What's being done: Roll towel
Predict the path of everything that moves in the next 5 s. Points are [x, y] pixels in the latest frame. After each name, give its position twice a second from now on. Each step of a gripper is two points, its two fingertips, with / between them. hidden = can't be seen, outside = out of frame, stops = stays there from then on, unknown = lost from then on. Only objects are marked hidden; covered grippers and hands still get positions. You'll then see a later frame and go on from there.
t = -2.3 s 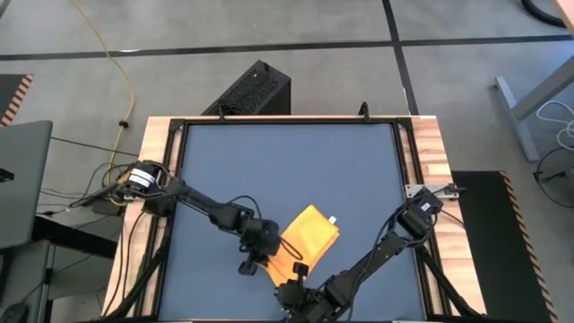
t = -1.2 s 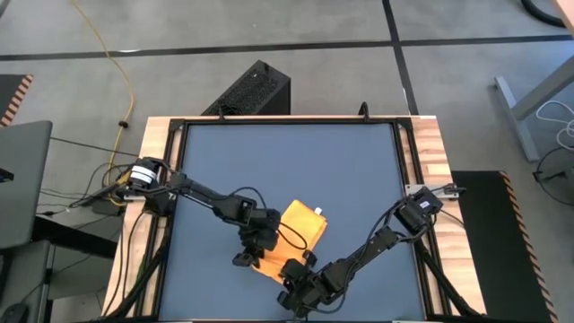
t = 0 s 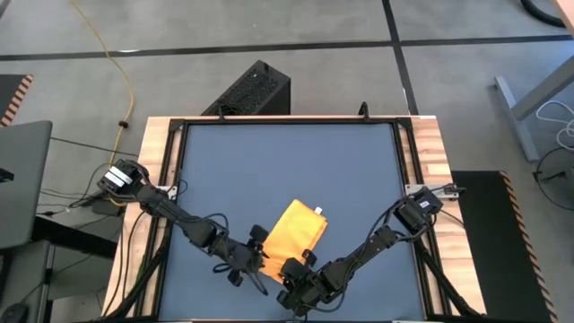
orange towel: [290, 242] [288, 243] [286, 244] [284, 241] [280, 240] stops
robot's left gripper: [270, 259]/[266, 265] [272, 260]/[269, 266] [265, 266]/[264, 267] [261, 261]/[261, 261] [257, 264]/[255, 268] [257, 251]/[252, 258] [254, 262]/[249, 270] [249, 264]/[242, 272] [256, 257]/[249, 264] [253, 255]/[253, 255] [246, 257]/[246, 257]
robot's right gripper: [280, 274]/[283, 270] [280, 275]/[283, 271] [284, 281]/[286, 276] [269, 281]/[271, 276] [269, 275]/[271, 270] [269, 275]/[272, 271] [268, 273]/[271, 269] [268, 273]/[271, 269] [268, 272]/[270, 269] [267, 274]/[270, 269] [268, 282]/[269, 276]

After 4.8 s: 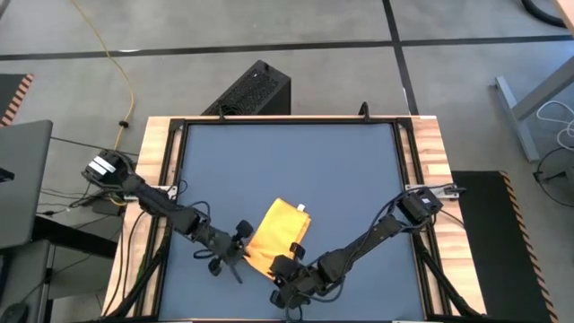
robot's left gripper: [250, 257]/[250, 257] [249, 253]/[249, 253] [248, 243]/[248, 243] [249, 240]/[249, 240] [254, 231]/[254, 233] [246, 226]/[245, 229] [244, 244]/[241, 248] [258, 236]/[252, 242] [262, 235]/[257, 240] [260, 229]/[254, 236] [257, 228]/[250, 235]
robot's right gripper: [267, 274]/[269, 270] [264, 277]/[267, 268] [261, 276]/[263, 265] [262, 260]/[265, 253] [274, 253]/[274, 252] [277, 251]/[277, 250] [278, 251]/[278, 250] [276, 252]/[276, 252] stops

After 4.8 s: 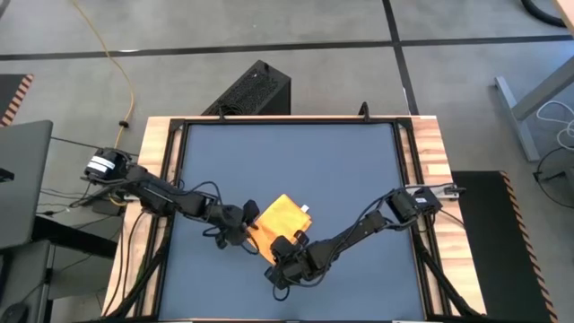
orange towel: [278, 231] [278, 230] [278, 229] [278, 227] [289, 249] [303, 261] [306, 263] [306, 263] [307, 266] [314, 273] [310, 274]
robot's left gripper: [258, 228]/[251, 235] [256, 228]/[249, 236] [255, 229]/[248, 237] [253, 231]/[246, 238] [254, 259]/[251, 263] [251, 272]/[250, 273] [281, 280]/[274, 286] [288, 272]/[278, 281] [289, 264]/[278, 274] [286, 279]/[285, 279] [280, 277]/[280, 277]
robot's right gripper: [274, 254]/[275, 253] [264, 266]/[266, 260] [267, 261]/[271, 249] [273, 258]/[277, 249] [286, 285]/[286, 283] [301, 291]/[302, 290] [300, 291]/[301, 290] [300, 292]/[301, 291] [300, 295]/[301, 294] [304, 301]/[304, 300] [309, 309]/[311, 306]

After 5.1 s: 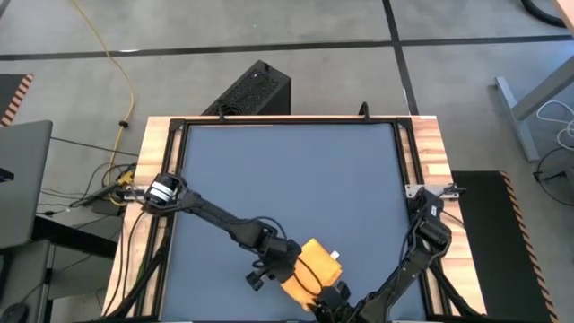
orange towel: [309, 274] [300, 273] [300, 269] [303, 266] [304, 266] [304, 266] [304, 266] [305, 265] [306, 264] stops
robot's left gripper: [279, 278]/[279, 278] [278, 273]/[278, 273] [274, 272]/[274, 272] [282, 263]/[279, 268] [278, 251]/[274, 257] [289, 262]/[285, 268] [291, 258]/[289, 261] [293, 262]/[293, 262] [296, 256]/[296, 256] [300, 255]/[300, 255] [302, 253]/[302, 253]
robot's right gripper: [309, 308]/[312, 304] [299, 311]/[304, 299] [288, 287]/[291, 282] [296, 282]/[297, 281] [300, 282]/[300, 281] [300, 281]/[301, 281] [300, 281]/[300, 280] [301, 279]/[302, 279] [302, 279]/[305, 276] [283, 282]/[286, 278] [283, 283]/[284, 280]

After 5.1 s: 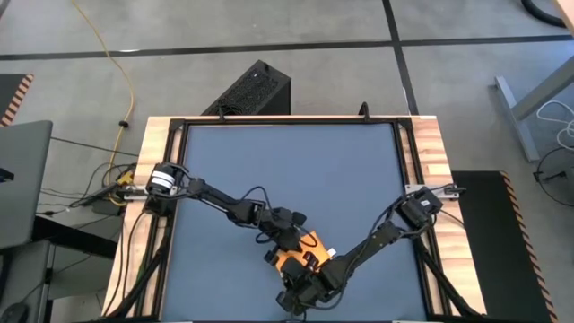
orange towel: [303, 260] [308, 261] [309, 262] [313, 260] stops
robot's left gripper: [302, 252]/[302, 252] [302, 247]/[302, 247] [304, 237]/[304, 237] [295, 249]/[295, 249] [294, 252]/[294, 252] [294, 260]/[288, 266] [293, 262]/[284, 271] [299, 258]/[299, 258] [301, 256]/[301, 256] [300, 251]/[300, 251] [300, 251]/[300, 251]
robot's right gripper: [282, 281]/[284, 279] [292, 277]/[292, 277] [301, 277]/[302, 277] [310, 275]/[311, 275] [321, 273]/[321, 272] [320, 267]/[321, 266] [318, 267]/[318, 266] [318, 266]/[318, 266] [315, 263]/[316, 262] [308, 280]/[310, 276] [308, 286]/[313, 272]

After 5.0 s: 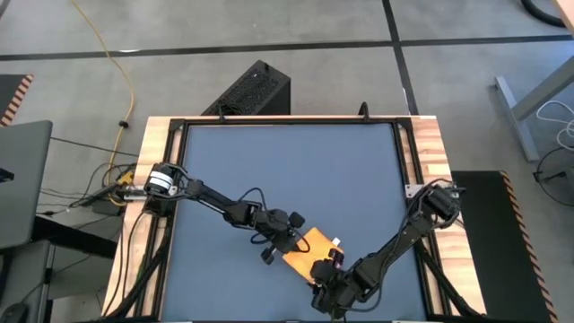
orange towel: [314, 257] [313, 257] [324, 270] [325, 271] [326, 271] [326, 271] [327, 273] [325, 276] [320, 277] [321, 276] [323, 274]
robot's left gripper: [300, 251]/[300, 251] [300, 241]/[300, 241] [290, 259]/[289, 260] [300, 272]/[296, 276] [316, 267]/[307, 279] [311, 266]/[300, 277] [309, 267]/[304, 273] [298, 272]/[297, 273] [291, 280]/[291, 280] [293, 262]/[290, 267] [297, 280]/[293, 283]
robot's right gripper: [308, 286]/[313, 272] [310, 283]/[311, 282] [320, 286]/[321, 285] [323, 289]/[324, 288] [321, 289]/[322, 288] [321, 288]/[322, 287] [322, 290]/[323, 289] [325, 294]/[326, 293] [327, 299]/[328, 298] [330, 293]/[331, 292] [331, 290]/[332, 289]

